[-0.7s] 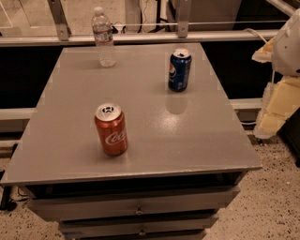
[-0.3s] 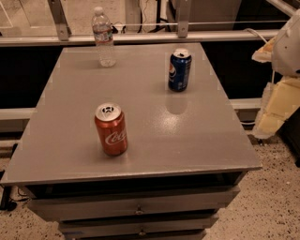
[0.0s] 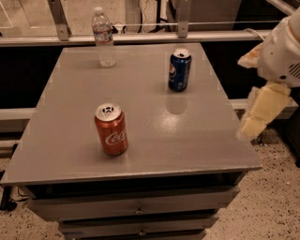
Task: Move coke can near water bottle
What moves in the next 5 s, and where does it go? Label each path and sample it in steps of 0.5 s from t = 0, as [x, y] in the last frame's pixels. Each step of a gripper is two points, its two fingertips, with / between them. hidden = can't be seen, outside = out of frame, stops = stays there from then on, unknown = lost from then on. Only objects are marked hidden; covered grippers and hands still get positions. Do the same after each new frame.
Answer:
red coke can: [112, 130] [112, 130] [112, 130] [112, 130] [112, 130] [106, 125] [114, 110] [123, 96] [115, 91] [102, 80] [100, 70]
robot gripper with yellow fingers: [241, 137]/[239, 62] [195, 144]/[198, 77] [160, 151]/[168, 89] [133, 157]/[144, 98] [112, 157]/[124, 106] [98, 140]/[109, 111] [106, 124]/[116, 97] [116, 110]/[126, 83] [107, 105]/[117, 79] [95, 93]/[104, 69] [94, 82]/[102, 59]

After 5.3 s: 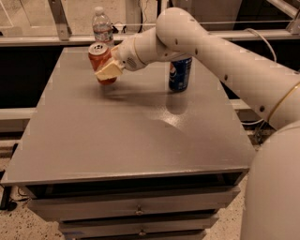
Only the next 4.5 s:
red coke can: [103, 64] [108, 62] [112, 58] [113, 57] [113, 56] [115, 56] stops
robot gripper with yellow fingers: [97, 75]/[105, 54] [102, 72]/[110, 52] [106, 67]/[114, 49] [107, 66]/[114, 48] [107, 65]/[115, 47] [106, 69]/[117, 45] [107, 75]/[124, 39] [114, 75]/[134, 35] [128, 69]/[150, 30] [141, 63]/[164, 22]

